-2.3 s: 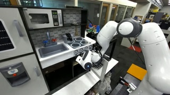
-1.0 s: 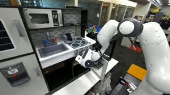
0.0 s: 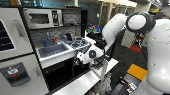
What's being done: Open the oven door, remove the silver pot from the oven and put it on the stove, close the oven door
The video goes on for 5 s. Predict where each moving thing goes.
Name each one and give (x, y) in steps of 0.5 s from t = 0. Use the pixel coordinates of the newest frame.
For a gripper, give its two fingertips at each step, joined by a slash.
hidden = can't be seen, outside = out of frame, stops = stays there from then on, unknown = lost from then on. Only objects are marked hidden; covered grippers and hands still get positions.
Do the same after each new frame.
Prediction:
silver pot: (76, 61) (78, 64) (80, 67) (81, 70) (82, 70) (84, 64) (86, 54) (87, 47) (86, 43) (86, 40) (86, 40)
gripper: (79, 64)/(79, 64) (81, 67)/(81, 67) (83, 70)/(83, 70) (85, 74)/(85, 74) (85, 74)/(85, 74) (86, 66)/(87, 67) (88, 55)/(88, 55) (88, 48)/(88, 49) (87, 44)/(87, 44) (85, 41)/(85, 42) (84, 42)/(84, 42)

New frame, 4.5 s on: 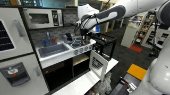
gripper: (85, 41)/(85, 42) (84, 42)/(84, 42) (83, 41)/(82, 42) (82, 38)/(80, 41) (80, 31)/(78, 37) (82, 31)/(81, 38) (92, 37)/(93, 45) (104, 45)/(103, 54) (111, 47)/(108, 55) (114, 48)/(110, 54) (112, 51)/(107, 56)

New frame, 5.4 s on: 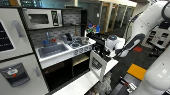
gray oven door with slatted window: (97, 66) (93, 67) (88, 67) (84, 66) (83, 66) (83, 66) (83, 66) (83, 65) (82, 64) stops
gripper: (107, 54)/(103, 58) (103, 55)/(98, 58) (94, 55)/(90, 59) (87, 52)/(84, 57) (85, 55)/(83, 61) (86, 58)/(84, 65) (87, 62)/(86, 68) (85, 60)/(83, 66) (83, 60)/(82, 67) (82, 63)/(82, 70) (83, 59)/(82, 66)

